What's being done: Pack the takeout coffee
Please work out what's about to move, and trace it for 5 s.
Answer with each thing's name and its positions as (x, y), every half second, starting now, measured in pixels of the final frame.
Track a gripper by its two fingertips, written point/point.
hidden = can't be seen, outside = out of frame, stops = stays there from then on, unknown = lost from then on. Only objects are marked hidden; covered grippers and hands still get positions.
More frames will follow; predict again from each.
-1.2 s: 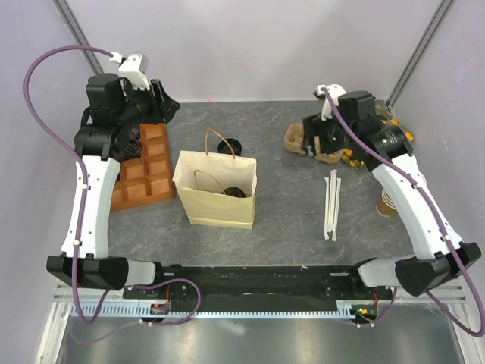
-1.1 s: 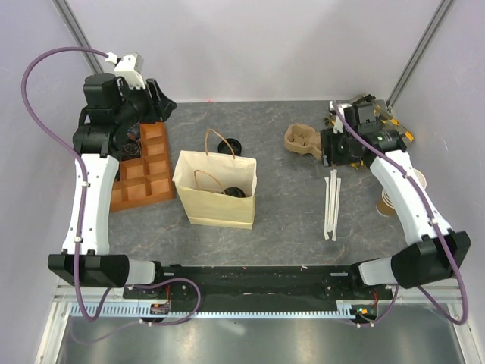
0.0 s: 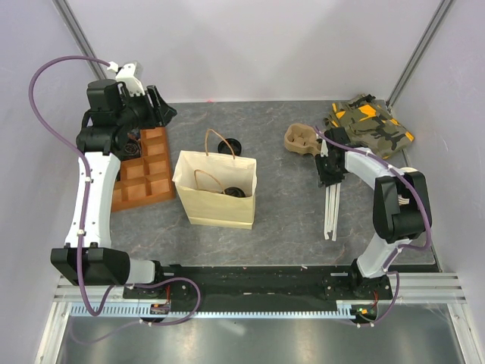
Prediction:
white wrapped straw: (327, 209) (328, 209) (330, 209) (312, 178) (259, 103) (243, 123) (232, 156) (224, 180) hidden hidden hidden
white wrapped straw: (336, 209) (340, 210) (343, 210) (349, 209) stops
robot's left gripper: (161, 112)/(175, 111) (162, 113)/(176, 112) (162, 114)/(176, 113) (162, 114)/(177, 113) (157, 115)/(176, 113) (155, 118)/(173, 115) (154, 119)/(173, 117) (153, 120)/(171, 117) (151, 120)/(172, 117) (146, 98)/(169, 97) (152, 126)/(173, 124)
robot's right gripper: (320, 186)/(326, 185) (323, 188)/(330, 188) (326, 190)/(326, 190) (310, 163)/(310, 163) (264, 67)/(264, 67) (211, 112)/(211, 112) (207, 153)/(207, 153) (211, 174)/(212, 168) (204, 140)/(211, 123) (275, 75)/(299, 65) (320, 121)/(344, 120)

